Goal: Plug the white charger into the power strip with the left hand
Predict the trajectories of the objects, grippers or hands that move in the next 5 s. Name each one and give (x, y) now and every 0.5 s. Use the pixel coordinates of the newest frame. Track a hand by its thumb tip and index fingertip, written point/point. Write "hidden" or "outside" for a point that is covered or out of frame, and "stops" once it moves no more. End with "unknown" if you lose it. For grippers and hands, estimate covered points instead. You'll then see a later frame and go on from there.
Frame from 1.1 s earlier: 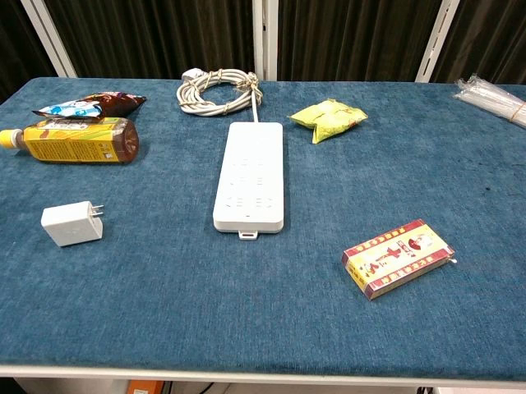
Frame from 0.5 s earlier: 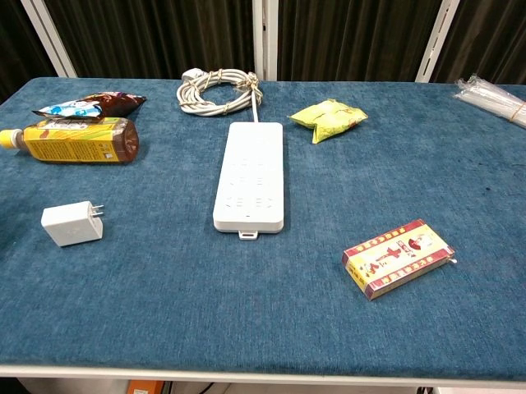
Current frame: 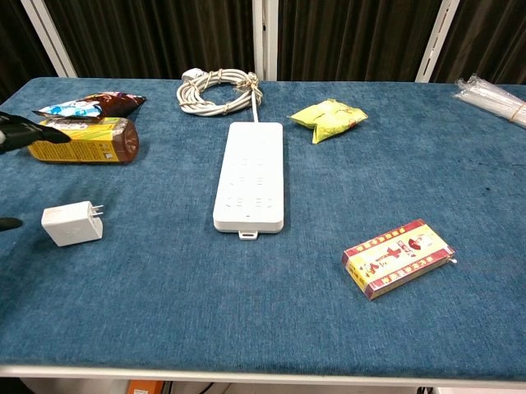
white charger: (72, 223) (85, 223) (126, 219) (143, 221) (143, 222) (144, 221) (145, 220) (162, 187) (192, 125) (239, 108) (232, 116)
left robot hand: (21, 222)/(70, 139) (57, 222)/(108, 143) (108, 207)/(156, 131) (125, 205)/(173, 133) (117, 220)/(163, 155) (139, 227)/(160, 194) (145, 229)/(156, 207) (162, 196)/(170, 175) (195, 133)/(203, 111) (243, 116)/(242, 94) (237, 124)/(233, 100)

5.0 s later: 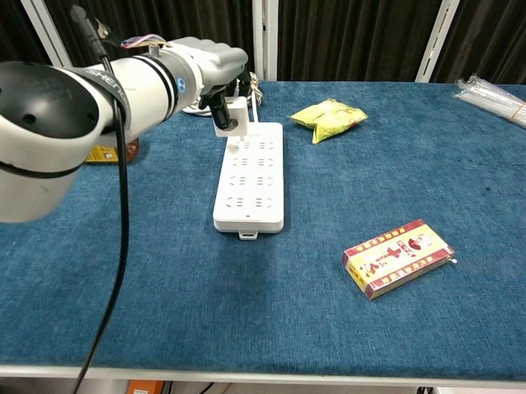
white charger: (231, 117) (235, 122) (236, 125) (235, 129) (236, 130) (234, 132) stops
left robot hand: (236, 125)/(233, 100) (240, 130)/(236, 106) (241, 133)/(238, 109) (240, 137)/(238, 113) (241, 140)/(239, 115) (236, 146)/(239, 115) (234, 144)/(242, 104) (234, 136)/(241, 106) (231, 136)/(236, 114) (228, 140)/(232, 120) (222, 121)/(225, 100)

